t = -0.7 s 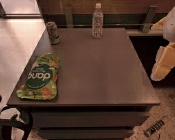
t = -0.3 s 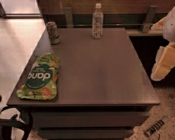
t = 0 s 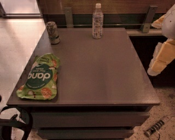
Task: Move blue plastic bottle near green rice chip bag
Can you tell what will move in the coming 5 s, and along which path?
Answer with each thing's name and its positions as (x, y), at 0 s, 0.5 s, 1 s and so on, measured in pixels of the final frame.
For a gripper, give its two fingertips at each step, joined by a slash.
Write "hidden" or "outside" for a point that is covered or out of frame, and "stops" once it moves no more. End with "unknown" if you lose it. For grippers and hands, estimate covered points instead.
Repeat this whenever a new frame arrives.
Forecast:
robot gripper with yellow fingers: (151, 73)/(153, 25) (144, 61)/(158, 20) (133, 50)/(155, 16) (123, 40)/(149, 11) (116, 33)/(144, 5) (113, 28)/(141, 5) (111, 24)/(138, 5) (106, 23)/(130, 8) (101, 22)/(123, 9) (96, 21)/(117, 10) (92, 22)/(112, 11)

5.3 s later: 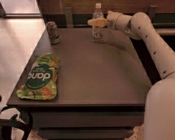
clear plastic bottle with blue label: (98, 22) (97, 22) (97, 22) (96, 22) (99, 19) (103, 16) (104, 17) (102, 21) (94, 32) (91, 39) (88, 46)
robot gripper with yellow fingers: (89, 22)/(109, 12) (90, 22)/(100, 16) (91, 21)/(96, 17) (90, 21)/(95, 17) (93, 18)/(98, 14) (96, 16)/(102, 11) (97, 17)/(103, 11) (94, 22)/(102, 14) (86, 33)/(93, 24) (83, 40)/(91, 31) (80, 46)/(89, 38)

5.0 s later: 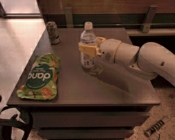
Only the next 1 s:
clear plastic bottle with blue label: (88, 46) (87, 52) (86, 53)
robot gripper with yellow fingers: (80, 46)/(89, 38) (79, 52)/(88, 43) (78, 53)/(87, 45)

